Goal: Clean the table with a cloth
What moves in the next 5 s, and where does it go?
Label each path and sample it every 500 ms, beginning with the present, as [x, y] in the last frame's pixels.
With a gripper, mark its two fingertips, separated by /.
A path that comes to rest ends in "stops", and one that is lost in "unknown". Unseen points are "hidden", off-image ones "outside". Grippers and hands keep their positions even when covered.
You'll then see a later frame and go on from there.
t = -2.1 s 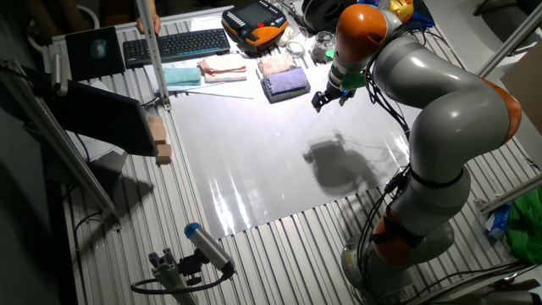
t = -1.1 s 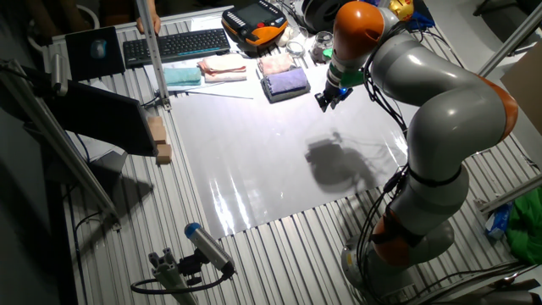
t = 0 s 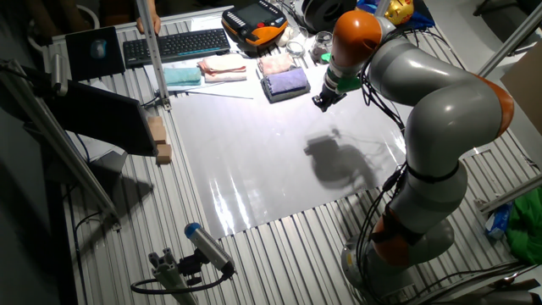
gripper: [322, 111]/[322, 111] [321, 106]/[321, 106] [320, 104]/[320, 104] [321, 99]/[321, 99] [321, 99]/[321, 99] [321, 99]/[321, 99] [319, 96]/[319, 96] [316, 87]/[316, 87] [308, 85]/[308, 85] [304, 84]/[304, 84] [304, 81]/[304, 81]

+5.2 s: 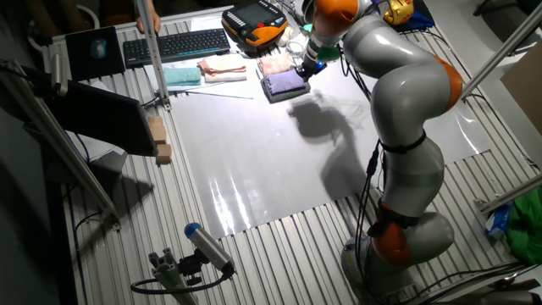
gripper: [304, 81]/[304, 81] [304, 81]/[304, 81] [303, 80]/[303, 80] [298, 77]/[298, 77] [294, 77]/[294, 77] [292, 77]/[292, 77] [290, 78]/[291, 77] [286, 77]/[295, 76] [283, 79]/[298, 75] stops

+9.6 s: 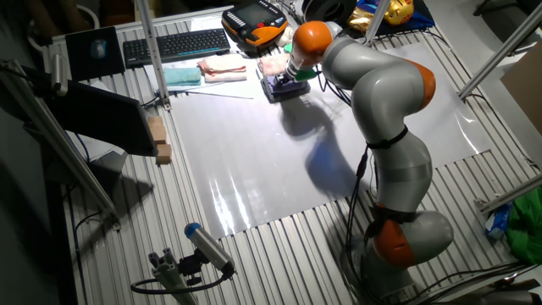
gripper: [278, 86]/[292, 83] [279, 87]/[290, 84] [280, 87]/[288, 84] [282, 86]/[286, 85] [282, 84]/[286, 82] [283, 81]/[287, 80] [284, 79]/[288, 78] [288, 79]/[292, 78] [292, 83]/[296, 81] stops

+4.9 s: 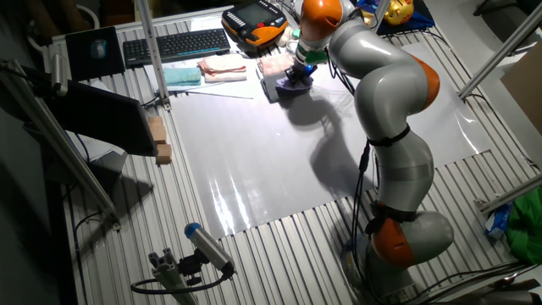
purple cloth: [295, 82] [295, 82] [296, 85] [294, 92] [293, 99] [290, 104] [288, 105] [288, 106] [288, 108] [284, 115] [280, 122]
gripper: [293, 84]/[297, 83] [293, 84]/[297, 83] [294, 86]/[298, 85] [298, 96]/[302, 95] [295, 106]/[299, 105] [288, 108]/[292, 107] [286, 108]/[291, 107] [286, 108]/[291, 107] [287, 111]/[291, 111] [282, 118]/[287, 117] [277, 124]/[281, 124]

